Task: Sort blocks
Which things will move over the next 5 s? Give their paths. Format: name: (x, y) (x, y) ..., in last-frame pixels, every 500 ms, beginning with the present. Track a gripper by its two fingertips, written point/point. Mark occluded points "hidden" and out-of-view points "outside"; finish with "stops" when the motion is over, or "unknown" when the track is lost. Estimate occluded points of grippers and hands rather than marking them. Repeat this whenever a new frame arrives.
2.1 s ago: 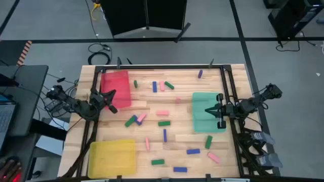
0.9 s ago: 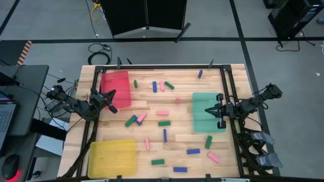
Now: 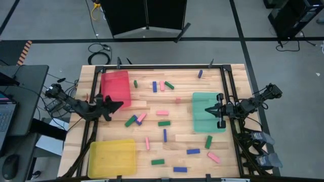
green block: (136, 84) (136, 84) (136, 84) (136, 84) hidden hidden hidden hidden hidden hidden (199, 107)
robot's left gripper: (124, 102)/(124, 103) (126, 90)/(128, 92) (139, 80)/(146, 83) (136, 78)/(143, 82) (131, 80)/(140, 84) (133, 82)/(141, 85) (134, 83)/(140, 85) (136, 84)/(138, 85) (144, 83)/(146, 83) (180, 96)/(181, 97) (202, 106)/(203, 107)
robot's right gripper: (205, 110)/(205, 109) (212, 101)/(211, 100) (213, 94)/(213, 93) (212, 95)/(212, 94) (212, 95)/(212, 95) (212, 95)/(212, 95) (212, 95)/(212, 95) (212, 95)/(212, 95) (212, 95)/(212, 95) (216, 92)/(216, 92) (222, 91)/(222, 90)

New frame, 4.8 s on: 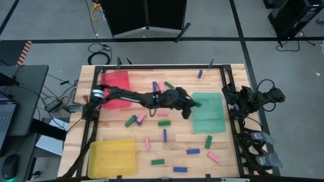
green block: (196, 104) (202, 112) (205, 119) (207, 122) stops
robot's left gripper: (196, 103)/(197, 104) (202, 105)/(205, 111) (190, 105)/(192, 111) (152, 99)/(154, 103) (145, 101)/(147, 106) (140, 99)/(142, 104) (136, 94)/(139, 99) (134, 93)/(136, 97) stops
robot's right gripper: (222, 90)/(222, 89) (223, 92)/(222, 91) (215, 95)/(215, 94) (197, 102)/(197, 101) (181, 108)/(181, 105) (177, 104)/(179, 95) (174, 103)/(176, 94) (172, 101)/(174, 92) (172, 102)/(174, 92) (174, 103)/(176, 94) (177, 103)/(179, 94)

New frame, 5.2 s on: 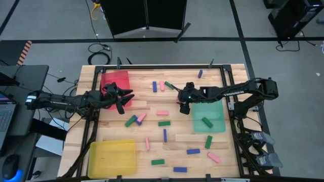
pink block: (178, 101) (178, 101) hidden hidden (163, 91) (133, 93) hidden hidden hidden hidden (122, 102)
robot's left gripper: (133, 91)/(135, 95) (133, 91)/(135, 95) (133, 91)/(135, 96) (133, 91)/(135, 96) (132, 89)/(133, 93) (128, 87)/(129, 91) (128, 87)/(129, 91) (128, 88)/(129, 92) (132, 93)/(134, 97) (134, 111)/(136, 116) (128, 120)/(130, 125)
robot's right gripper: (177, 103)/(179, 94) (176, 102)/(179, 94) (175, 104)/(177, 97) (175, 101)/(176, 99) (158, 93)/(158, 91) (128, 92)/(129, 90) (119, 96)/(121, 91) (135, 85)/(140, 78) (170, 76)/(175, 71) (180, 77)/(186, 72) (180, 78)/(185, 73)

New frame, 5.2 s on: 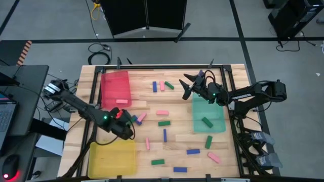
green block: (131, 121) (131, 121) (131, 121) (131, 121) (131, 121) (131, 121) (131, 121) (131, 121) (131, 121) (138, 118) (169, 100)
robot's left gripper: (128, 120)/(131, 125) (126, 119)/(132, 126) (126, 121)/(132, 127) (126, 120)/(131, 126) (127, 121)/(131, 126) (127, 121)/(131, 126) (127, 121)/(132, 126) (128, 122)/(131, 125) (130, 123)/(132, 126) (138, 117)/(140, 120) (170, 99)/(171, 102)
robot's right gripper: (179, 80)/(184, 74) (178, 81)/(182, 76) (178, 82)/(181, 77) (178, 82)/(181, 77) (178, 82)/(181, 77) (178, 82)/(181, 77) (178, 82)/(181, 77) (178, 82)/(181, 77) (178, 82)/(181, 77) (178, 83)/(181, 78) (185, 87)/(188, 80)

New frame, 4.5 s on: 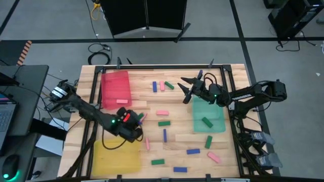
green block: (138, 118) (169, 100) (198, 108) (206, 111) stops
blue block: (200, 74) (200, 74) (200, 74) (200, 74) hidden (200, 74) (200, 74) hidden hidden hidden (161, 88)
robot's left gripper: (138, 117)/(140, 120) (170, 99)/(171, 102) (197, 106)/(198, 110) (195, 103)/(197, 111) (166, 90)/(168, 96) (159, 90)/(162, 95) (159, 93)/(162, 98) (159, 93)/(162, 99) (159, 93)/(162, 99) (159, 93)/(161, 99) (146, 89)/(149, 95)
robot's right gripper: (178, 83)/(181, 78) (185, 87)/(188, 80) (192, 89)/(195, 81) (192, 86)/(196, 79) (191, 72)/(197, 69) (194, 67)/(202, 65) (194, 71)/(202, 69) (196, 73)/(204, 71) (199, 74)/(202, 73) (198, 74)/(199, 74) (165, 84)/(166, 82)

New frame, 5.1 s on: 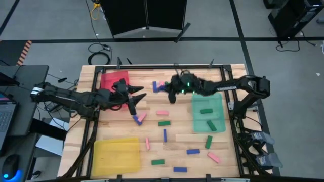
blue block: (161, 88) (146, 118) (131, 146) (132, 158) stops
robot's left gripper: (144, 88)/(146, 94) (139, 87)/(142, 93) (138, 88)/(139, 94) (138, 90)/(140, 96) (148, 96)/(151, 101) (146, 105)/(150, 111) (141, 110)/(146, 117) (139, 113)/(143, 120) (143, 113)/(144, 116) (141, 96)/(143, 99) (121, 90)/(124, 92)
robot's right gripper: (160, 90)/(161, 88) (147, 120)/(147, 118) (132, 147)/(131, 144) (131, 144)/(131, 135) (176, 110)/(179, 104) (188, 104)/(190, 98) (187, 105)/(190, 98) (187, 105)/(189, 99) (187, 105)/(189, 99) (187, 105)/(189, 99) (173, 114)/(175, 107)

